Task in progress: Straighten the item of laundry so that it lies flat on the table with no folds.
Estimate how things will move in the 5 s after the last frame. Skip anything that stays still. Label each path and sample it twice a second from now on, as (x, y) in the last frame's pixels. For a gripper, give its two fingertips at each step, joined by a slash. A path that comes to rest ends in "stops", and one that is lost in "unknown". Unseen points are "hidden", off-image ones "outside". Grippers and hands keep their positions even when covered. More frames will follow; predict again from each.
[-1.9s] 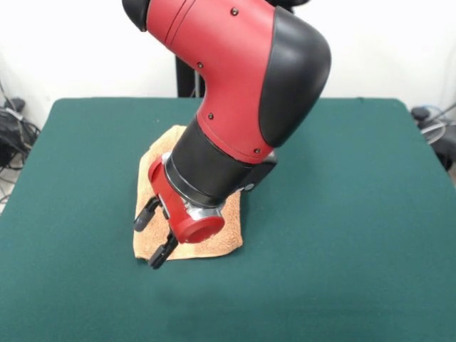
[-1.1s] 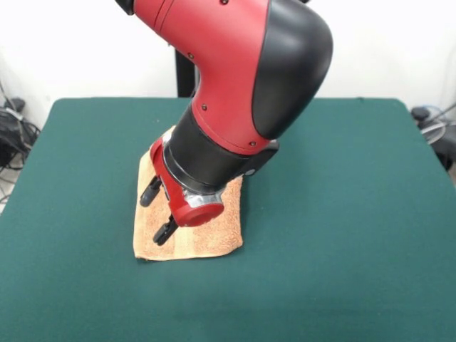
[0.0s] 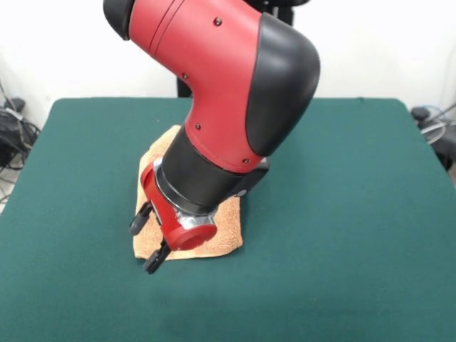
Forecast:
gripper: (144, 265)/(132, 237) (147, 272)/(135, 245) (146, 271)/(136, 244) (164, 265)/(154, 239) (173, 274)/(162, 248) (175, 277)/(163, 251) (168, 275)/(157, 249) (151, 266)/(140, 241) (138, 263)/(126, 237) (132, 268)/(121, 242) (133, 270)/(121, 244)

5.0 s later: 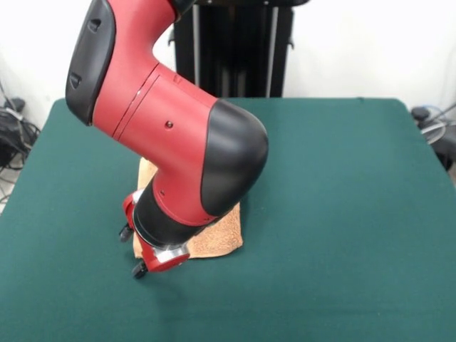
gripper: (133, 271)/(121, 245) (134, 270)/(123, 244) (147, 272)/(135, 246) (150, 270)/(139, 244) (148, 267)/(137, 242) (144, 266)/(134, 240) (144, 268)/(134, 242) (144, 269)/(134, 243) (149, 268)/(142, 251) (148, 262)/(148, 262) (148, 262)/(148, 262)

